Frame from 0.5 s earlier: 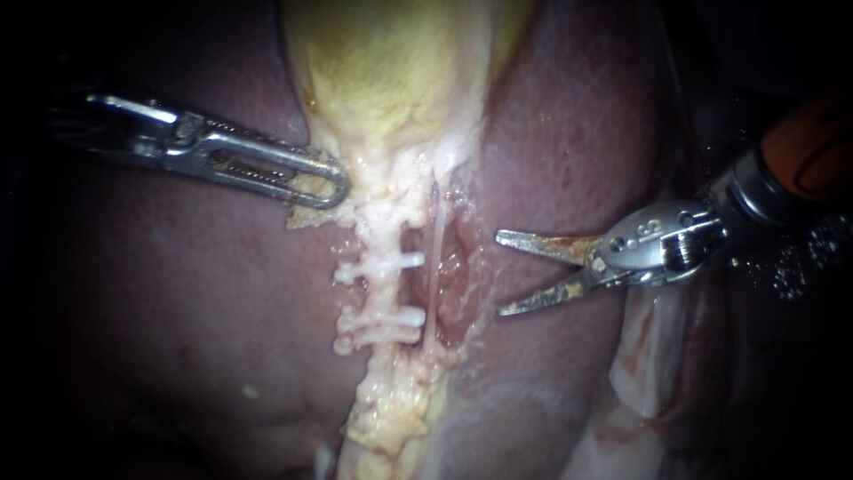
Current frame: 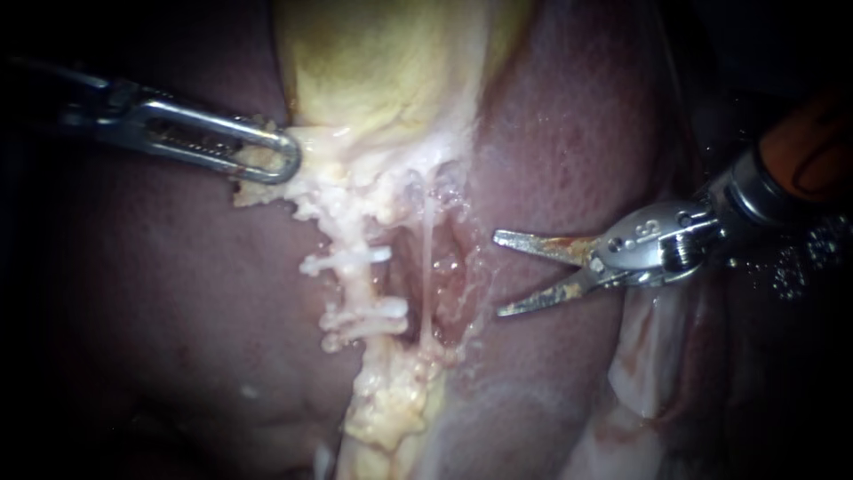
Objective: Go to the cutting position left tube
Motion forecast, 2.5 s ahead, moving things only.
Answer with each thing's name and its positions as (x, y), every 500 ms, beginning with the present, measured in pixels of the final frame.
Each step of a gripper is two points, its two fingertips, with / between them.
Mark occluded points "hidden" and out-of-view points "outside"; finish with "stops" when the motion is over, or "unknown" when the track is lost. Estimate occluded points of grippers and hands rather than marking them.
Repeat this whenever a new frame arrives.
pale duct with white clips: (357, 280) (349, 279) (350, 280) (344, 281) (336, 283) (328, 284)
right gripper: (493, 236)/(497, 313) (436, 258)/(439, 333) (404, 257)/(407, 328) (357, 261)/(360, 329) (306, 266)/(309, 333) (255, 272)/(259, 337)

